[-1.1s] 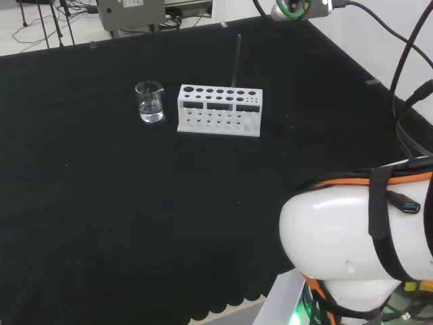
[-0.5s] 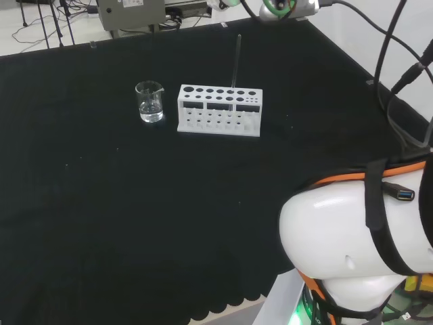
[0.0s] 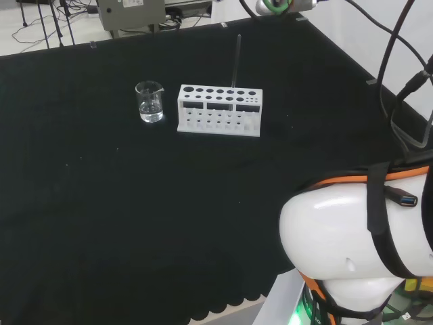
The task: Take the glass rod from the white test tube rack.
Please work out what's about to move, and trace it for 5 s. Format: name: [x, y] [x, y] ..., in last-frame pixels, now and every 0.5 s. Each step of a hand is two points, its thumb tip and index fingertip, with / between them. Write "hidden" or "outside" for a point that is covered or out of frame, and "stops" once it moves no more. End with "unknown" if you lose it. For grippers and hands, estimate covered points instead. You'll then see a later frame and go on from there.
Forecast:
white robot hand: outside [219, 3]/[209, 1] outside outside outside [238, 7]/[230, 3] [235, 14]/[228, 10] [235, 26]/[226, 22] [236, 37]/[229, 30] [235, 42]/[228, 37] [234, 48]/[226, 43]

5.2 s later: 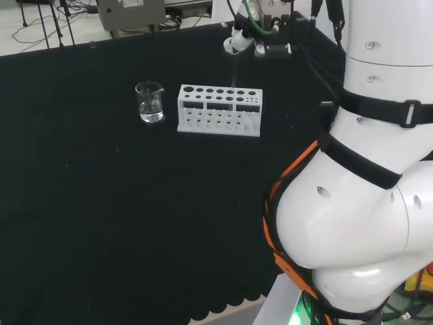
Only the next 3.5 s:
clear glass rod: [235, 74] [235, 74] [235, 74] [234, 74] [232, 67] [231, 53] [227, 39] [219, 39]
white robot hand: [234, 51]/[226, 45] [236, 54]/[228, 49] [238, 55]/[229, 51] [239, 57]/[231, 54] [237, 47]/[229, 44] [236, 28]/[228, 26] [232, 9]/[224, 7] [223, 7]/[215, 5]

